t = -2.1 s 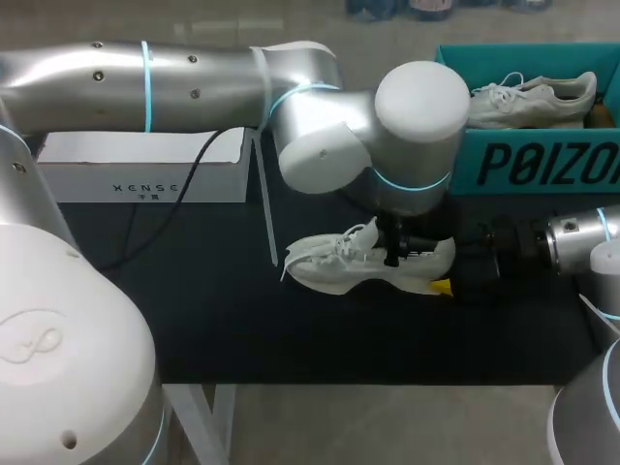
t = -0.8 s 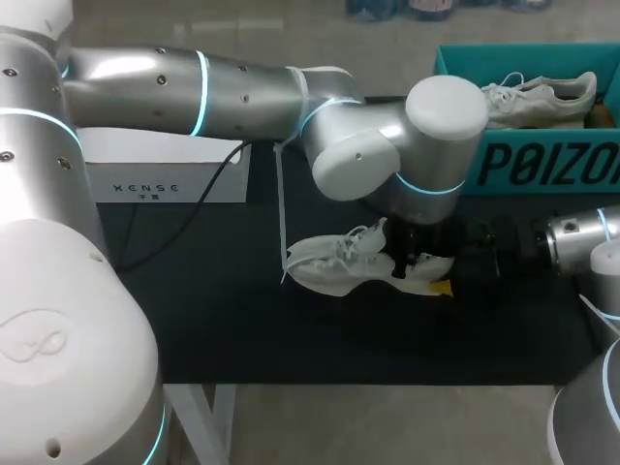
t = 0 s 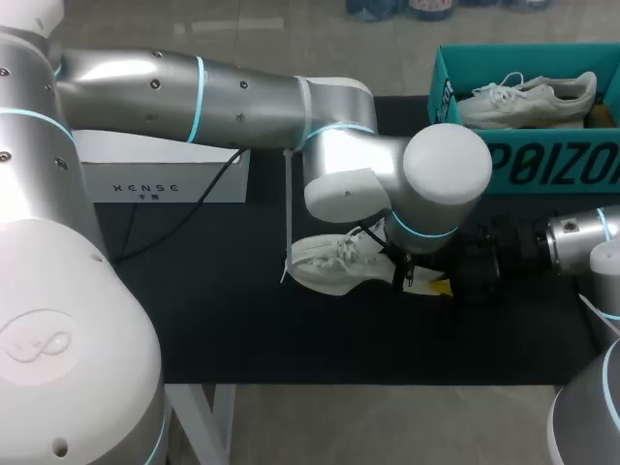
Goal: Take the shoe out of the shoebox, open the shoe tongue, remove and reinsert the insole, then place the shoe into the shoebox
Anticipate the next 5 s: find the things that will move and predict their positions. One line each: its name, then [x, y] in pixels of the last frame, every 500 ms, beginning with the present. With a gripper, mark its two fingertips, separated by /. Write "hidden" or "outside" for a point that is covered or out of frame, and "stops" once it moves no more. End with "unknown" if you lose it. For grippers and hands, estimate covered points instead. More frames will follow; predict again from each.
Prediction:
robot's left gripper: [397, 266]/[397, 267] [397, 255]/[397, 255] [397, 248]/[397, 249] [397, 237]/[397, 238] [401, 235]/[400, 235] [422, 236]/[421, 236] [427, 235]/[427, 235] [424, 217]/[419, 251] [416, 217]/[414, 234] [426, 225]/[426, 227] [458, 221]/[458, 223]

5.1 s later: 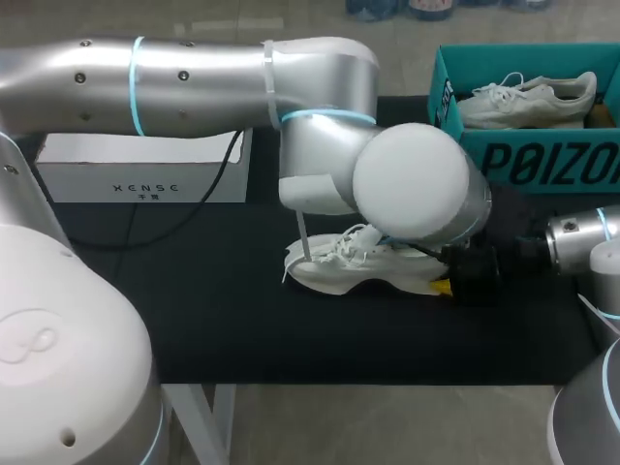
blue and black insole: hidden [467, 165] [442, 148] [424, 136] [408, 123] [391, 108] [373, 93] [364, 85] stops
robot's left gripper: [469, 218]/[469, 220] [512, 172]/[512, 174] [455, 124]/[455, 126] [448, 124]/[448, 126] [387, 87]/[386, 88] [351, 55]/[350, 56] [350, 38]/[349, 39] [346, 33]/[345, 33] [346, 27]/[345, 27] stops
robot's right gripper: [431, 286]/[429, 254] [431, 286]/[429, 254] [431, 286]/[429, 254] [431, 286]/[429, 254] [431, 286]/[429, 254] [431, 286]/[429, 254] [431, 286]/[429, 254] [431, 286]/[429, 254] [432, 288]/[429, 251] [451, 284]/[452, 246] [476, 262]/[474, 223]

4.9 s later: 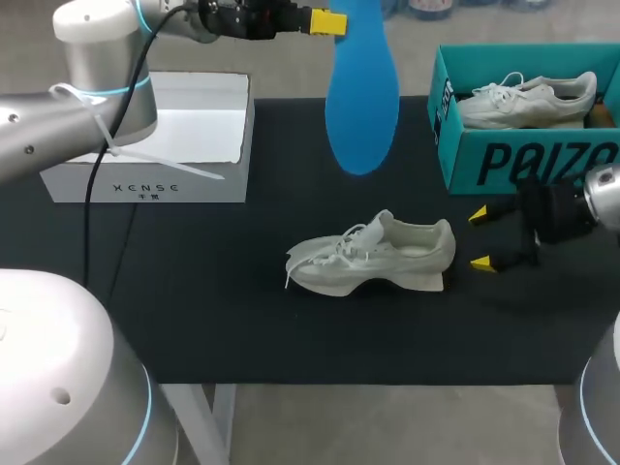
white sneaker: [372, 257] [372, 257] [372, 257] [372, 257] [372, 257] [372, 257] [372, 257] [372, 257] [372, 256] [386, 249] [397, 242]
robot's right gripper: [473, 266]/[472, 228] [474, 250]/[473, 209] [476, 243]/[474, 202] [467, 241]/[464, 200] [462, 242]/[458, 201] [433, 239]/[429, 198] [417, 243]/[415, 204] [417, 251]/[415, 222] [413, 235]/[413, 234] [428, 216]/[428, 214] [441, 212]/[441, 210]

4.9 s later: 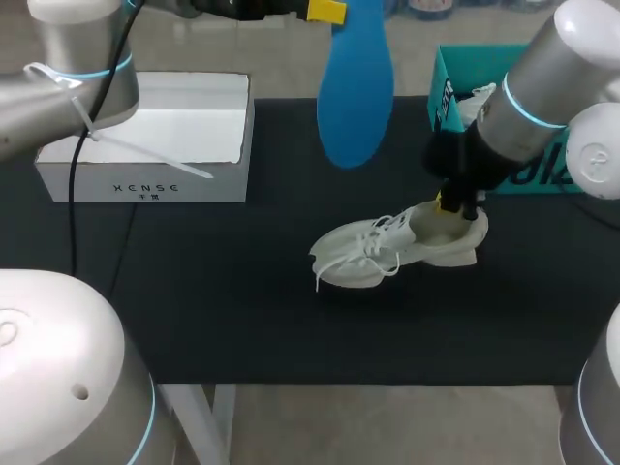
white sneaker: [397, 243] [398, 236] [399, 229] [404, 227] [413, 228] [429, 230] [420, 239] [413, 245] [411, 251] stops
robot's right gripper: [439, 213]/[439, 211] [441, 210]/[441, 208] [438, 207]/[438, 205] [458, 232]/[460, 231] [460, 236]/[462, 235] [460, 260]/[462, 261] [446, 272]/[448, 273] [438, 272]/[440, 272] [434, 278]/[442, 280] [417, 245]/[457, 261] [432, 238]/[473, 259]

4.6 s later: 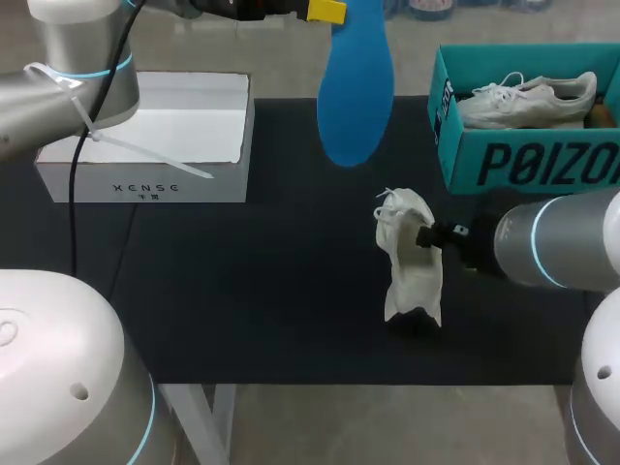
robot's right gripper: [418, 242]/[462, 261] [431, 229]/[471, 254] [441, 211]/[473, 249] [445, 191]/[466, 239] [461, 184]/[472, 239] [467, 185]/[457, 239] [464, 185]/[454, 235] [420, 175]/[418, 224] [406, 158]/[406, 205] stops

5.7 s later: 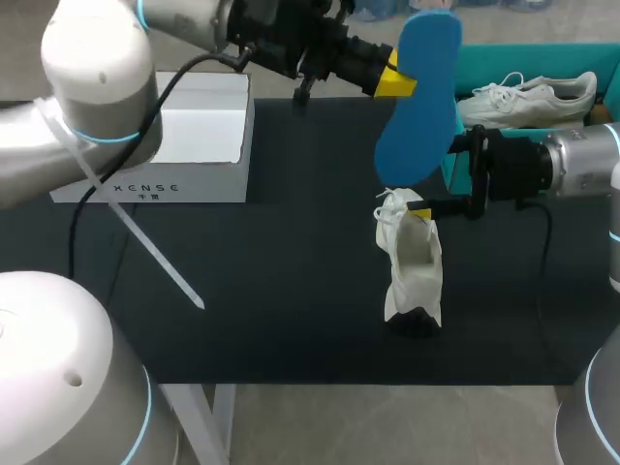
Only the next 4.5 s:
blue and black insole: [421, 104] [422, 130] [423, 157] [424, 183] [416, 201] [399, 217] [392, 222] [393, 213] [398, 212] [411, 204]
robot's left gripper: [414, 85]/[413, 87] [408, 94]/[408, 96] [417, 114]/[417, 116] [418, 176]/[417, 178] [403, 198]/[402, 200] [378, 222]/[378, 224] [387, 233]/[386, 235] [379, 214]/[378, 215] [391, 218]/[390, 219] [401, 218]/[400, 219]
robot's right gripper: [405, 159]/[406, 206] [406, 159]/[406, 206] [406, 159]/[406, 206] [406, 159]/[406, 206] [406, 159]/[406, 206] [406, 159]/[406, 206] [406, 159]/[406, 206] [406, 159]/[406, 206] [406, 166]/[406, 199] [406, 182]/[406, 185]

